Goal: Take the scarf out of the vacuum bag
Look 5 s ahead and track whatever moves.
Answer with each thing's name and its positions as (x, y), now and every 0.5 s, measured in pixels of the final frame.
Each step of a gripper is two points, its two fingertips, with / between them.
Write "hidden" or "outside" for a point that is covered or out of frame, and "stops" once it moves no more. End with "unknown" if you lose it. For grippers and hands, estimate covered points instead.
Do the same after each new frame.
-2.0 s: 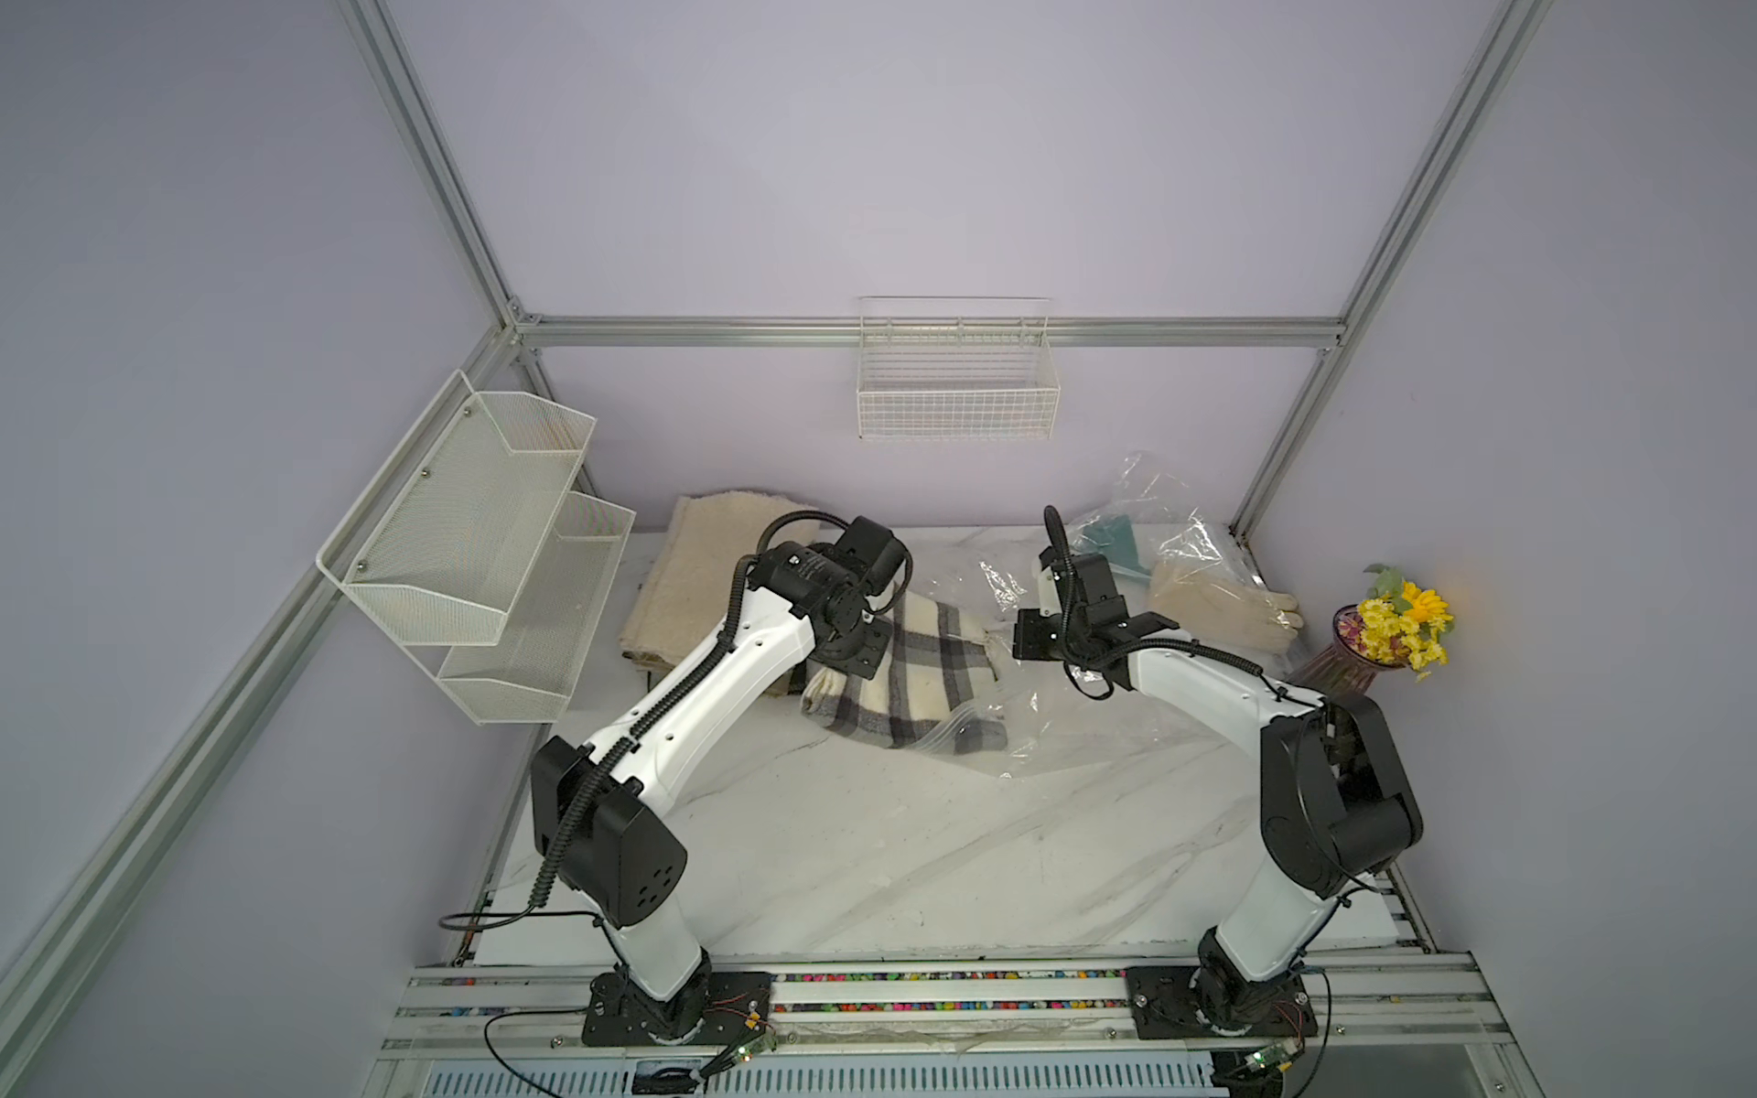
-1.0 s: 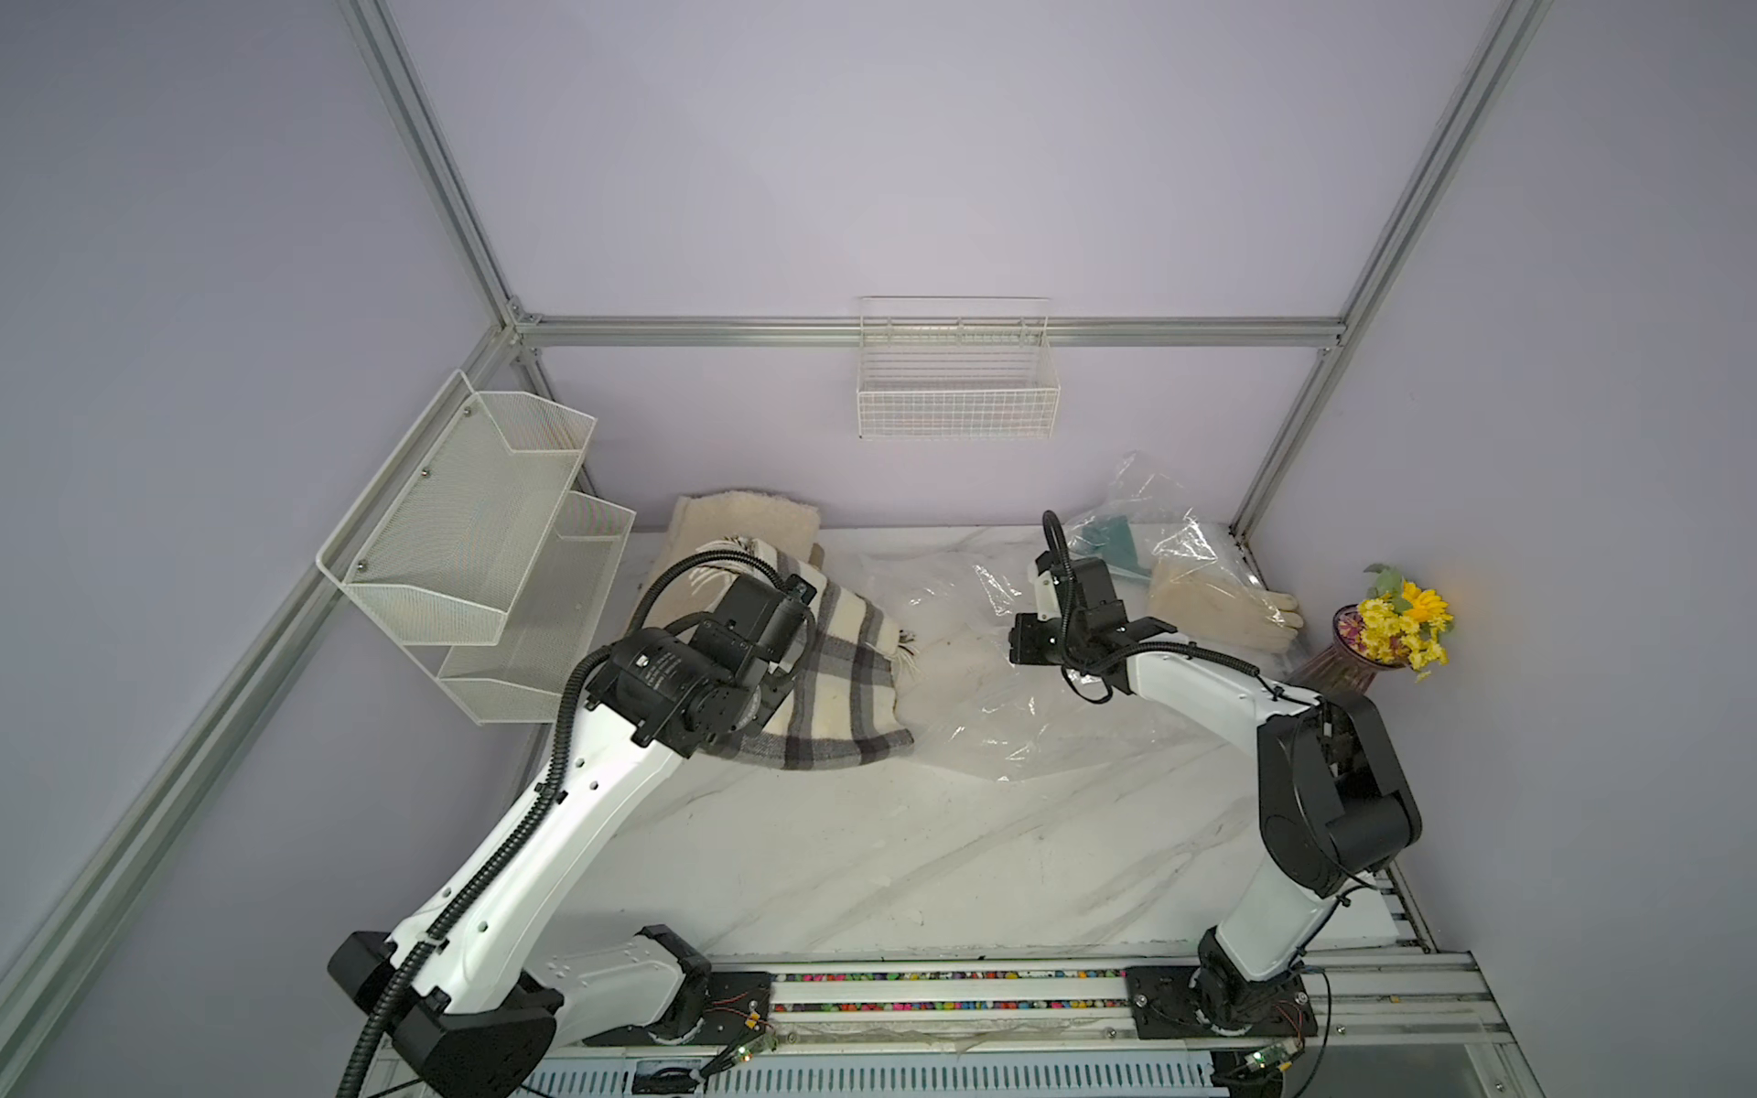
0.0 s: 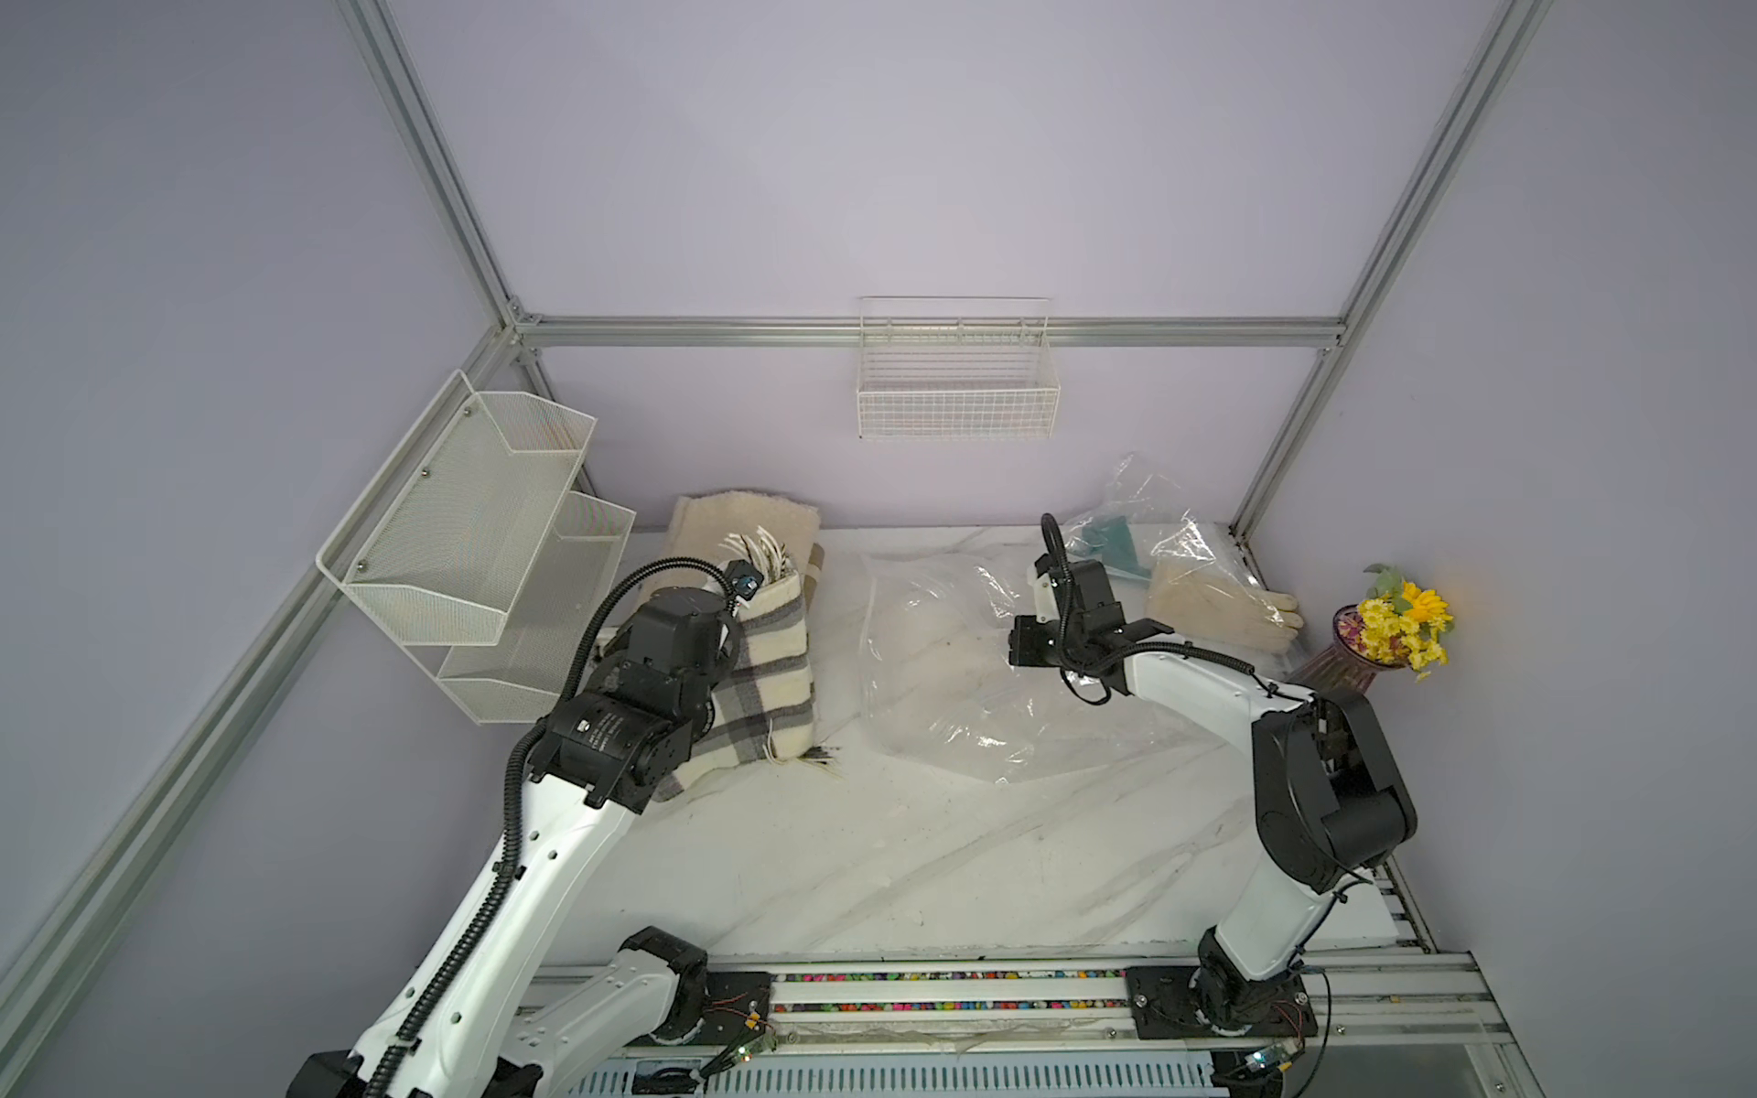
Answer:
plaid fringed scarf: (725, 675) (719, 631) (717, 595) (727, 593) stops
robot's left gripper: (666, 617)/(670, 620) (665, 571)/(669, 574) (682, 512)/(686, 516) (694, 488)/(697, 491) (719, 477)/(722, 480) (701, 479)/(751, 506) (686, 474)/(740, 496) (676, 476)/(734, 494) (689, 473)/(755, 473) (712, 520)/(771, 516) (706, 529)/(768, 516)
robot's right gripper: (1011, 639)/(1011, 639) (1010, 642)/(1010, 642) (1009, 645)/(1009, 645) (1009, 645)/(1009, 645) (1009, 645)/(1010, 645) (1009, 647)/(1009, 647) (1008, 649)/(1008, 649) (1007, 650)/(1007, 650) (1006, 649)/(1006, 649) (972, 651)/(980, 650) (879, 659)/(916, 632)

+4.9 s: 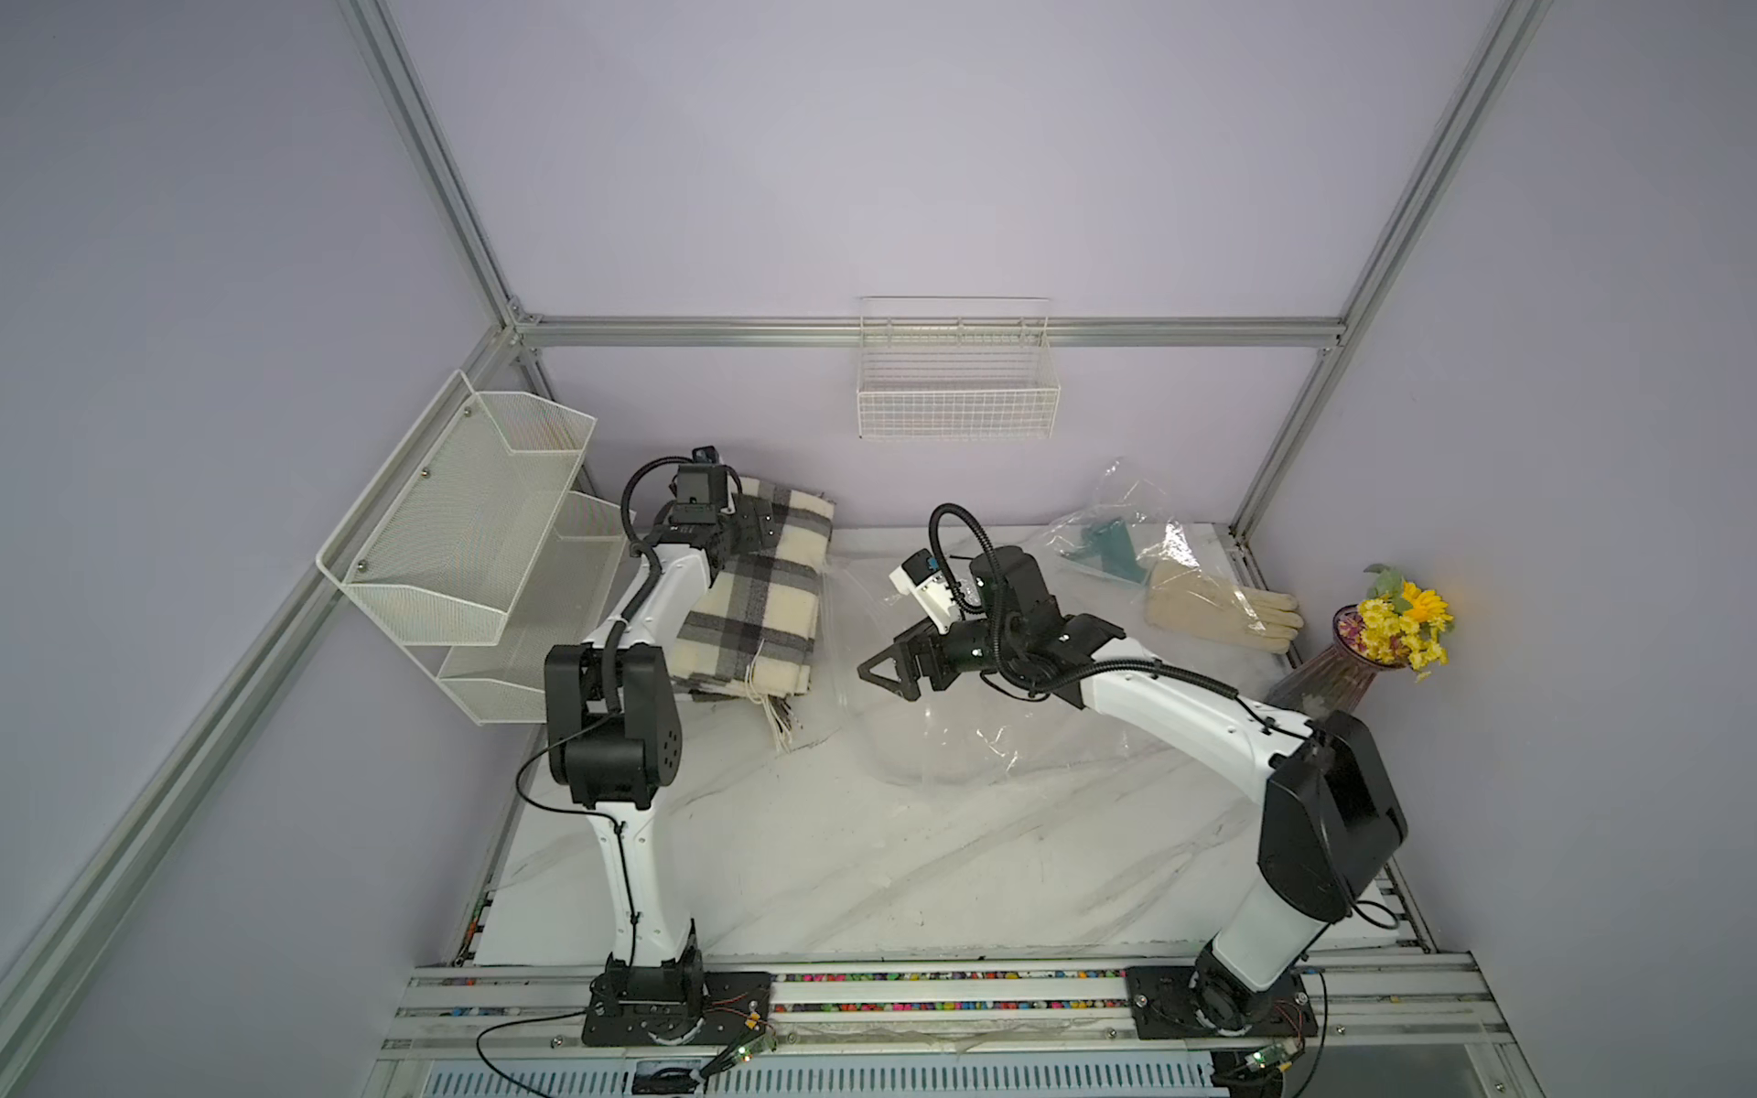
clear vacuum bag: (991, 670) (1001, 669) (1011, 668) (1021, 667) (1021, 669) (1021, 671) (1018, 677) (1009, 689) (992, 696) (982, 699) (978, 708)
robot's left gripper: (705, 528)/(766, 518) (816, 570)/(881, 561) (933, 626)/(996, 615) (937, 643)/(1003, 627) (902, 682)/(969, 665) (952, 685)/(954, 685) (910, 759)/(912, 759) (897, 777)/(934, 760) (859, 748)/(920, 724) (623, 698)/(706, 665) (622, 686)/(706, 672)
robot's right gripper: (862, 671)/(895, 645) (1049, 553)/(1105, 569) (1094, 590)/(1139, 622) (1102, 587)/(1141, 623) (1107, 586)/(1144, 623) (1111, 570)/(1146, 607) (1121, 556)/(1155, 594) (1134, 553)/(1166, 591) (1004, 532)/(1033, 557) (939, 607)/(976, 625) (917, 632)/(969, 634)

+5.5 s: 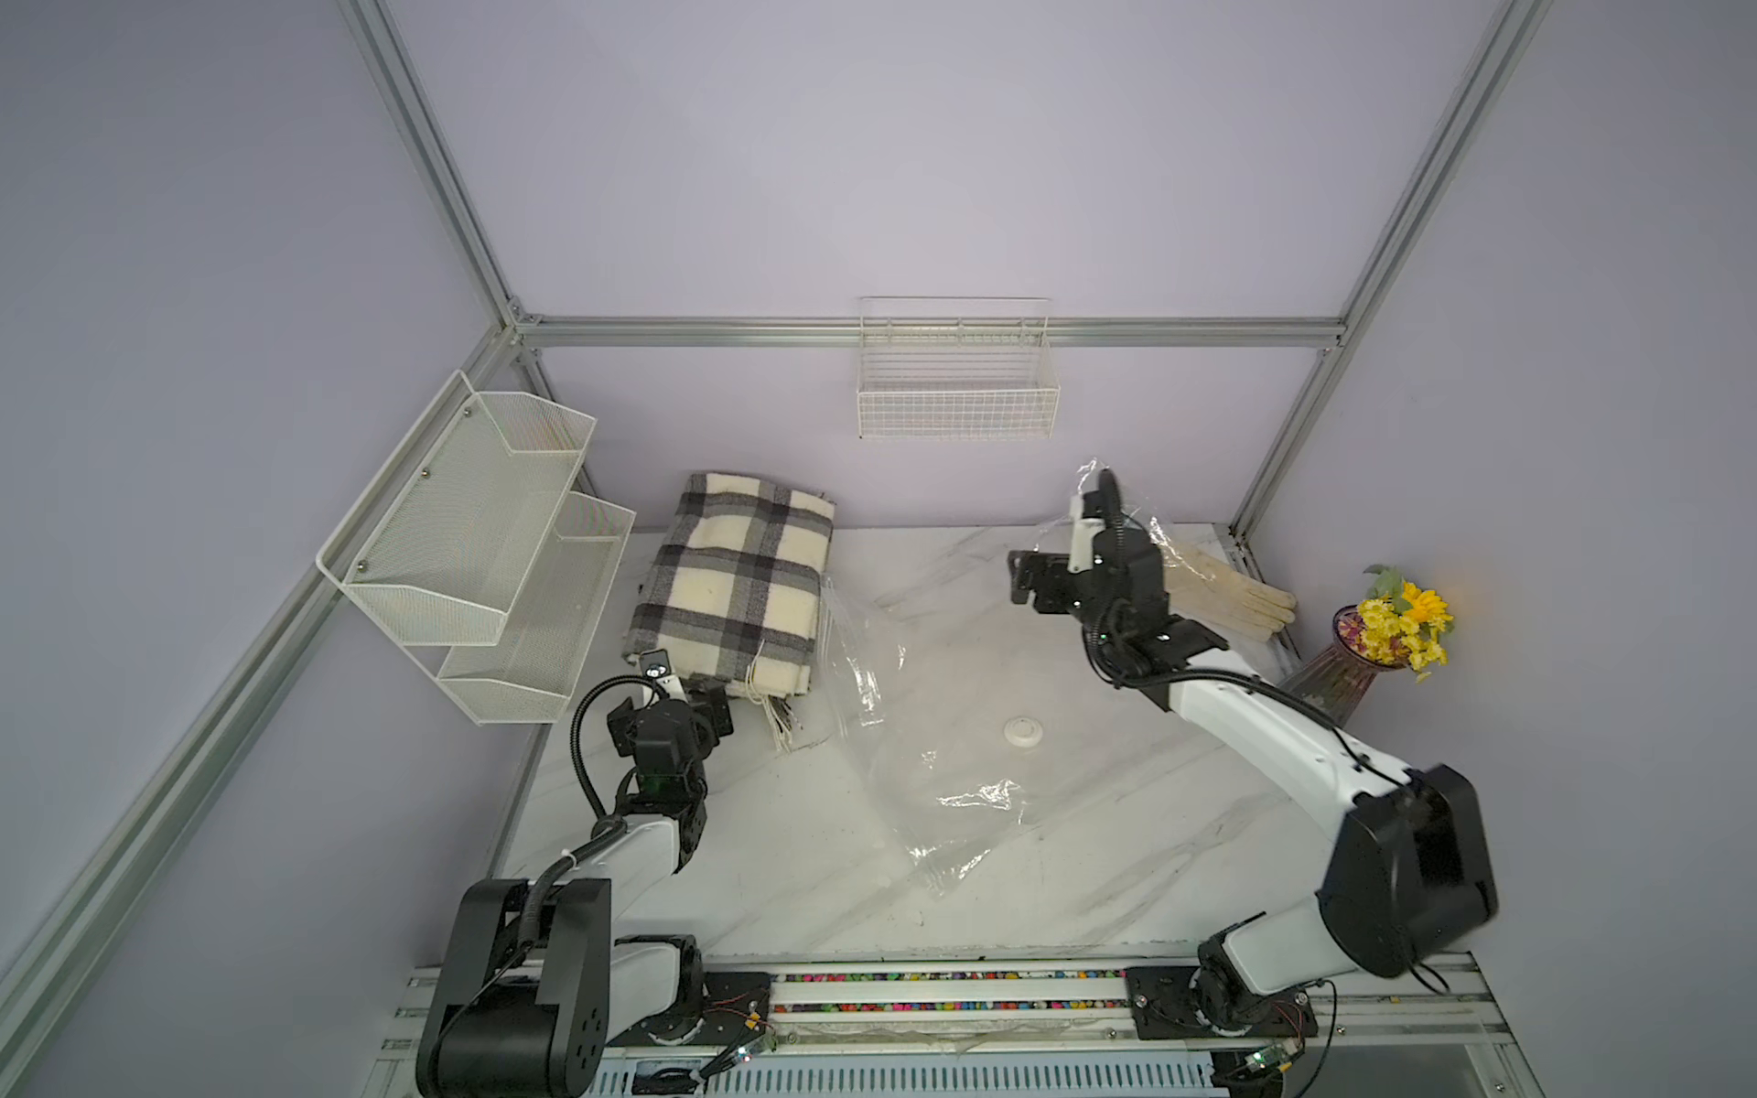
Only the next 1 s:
robot's left gripper: (633, 699)/(704, 683) (657, 690)/(725, 681) (662, 678)/(729, 671)
robot's right gripper: (1016, 555)/(1076, 560) (1125, 686)/(1188, 699) (1108, 658)/(1168, 665)

